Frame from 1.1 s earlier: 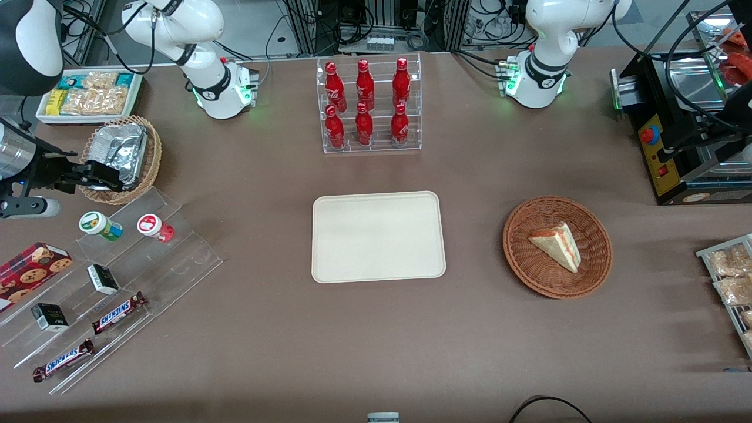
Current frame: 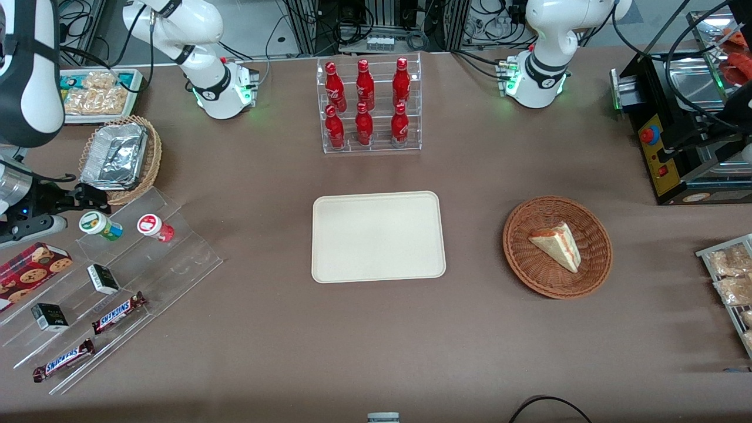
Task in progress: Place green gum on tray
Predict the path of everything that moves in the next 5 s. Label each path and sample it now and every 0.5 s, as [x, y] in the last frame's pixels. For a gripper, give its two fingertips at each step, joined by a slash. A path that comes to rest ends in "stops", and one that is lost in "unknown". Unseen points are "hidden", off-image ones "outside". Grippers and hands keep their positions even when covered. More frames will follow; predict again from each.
green gum bottle with white lid: [101, 226] [101, 226] [101, 226] [101, 226] [101, 226] [101, 226] [99, 227] [129, 225] [180, 220] [229, 214] hidden
gripper: [69, 223]/[109, 211] [65, 235]/[101, 215] [75, 234]/[109, 214] [78, 233]/[111, 213] [78, 234]/[111, 214] [79, 234]/[111, 215] [87, 232]/[107, 220] [83, 235]/[105, 221] [150, 227]/[173, 214] [252, 212]/[275, 206] [322, 212]/[344, 209]

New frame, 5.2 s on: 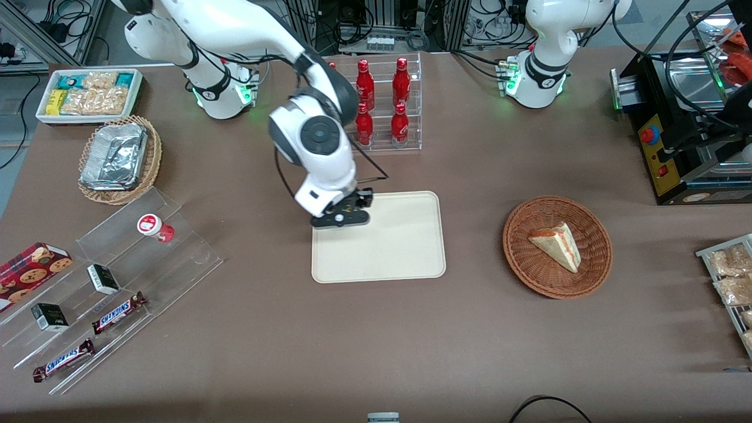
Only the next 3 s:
gripper: [338, 213]/[359, 211] [364, 220]/[383, 219] [367, 224]/[386, 224] [362, 225]/[390, 225] [323, 227]/[358, 228] [221, 214]/[261, 211] [135, 197]/[176, 195]

